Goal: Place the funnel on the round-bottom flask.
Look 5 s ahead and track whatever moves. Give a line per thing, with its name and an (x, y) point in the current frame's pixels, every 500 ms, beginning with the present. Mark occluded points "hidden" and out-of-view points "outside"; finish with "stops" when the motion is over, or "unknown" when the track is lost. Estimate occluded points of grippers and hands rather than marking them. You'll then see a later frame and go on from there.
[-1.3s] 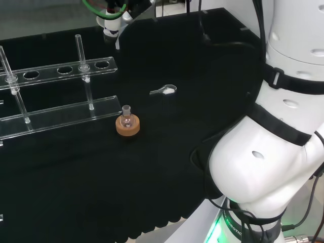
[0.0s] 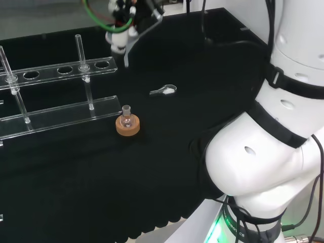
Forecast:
translucent plastic funnel: (122, 45) (119, 64) (118, 81) (120, 84) (123, 85) (122, 88) (123, 92) (127, 94) (126, 96) stops
robot's hand: (119, 48) (114, 79) (116, 84) (119, 85) (121, 87) (120, 89) (121, 92) (124, 96) (123, 98) stops

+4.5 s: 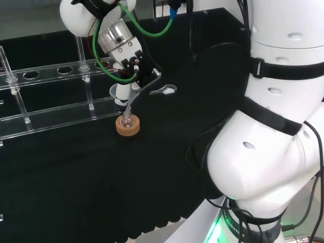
robot's hand: (122, 100) (122, 100) (123, 101) (122, 101) (127, 101) (129, 100) (128, 100) (128, 100) (127, 99) (127, 99) (125, 94)

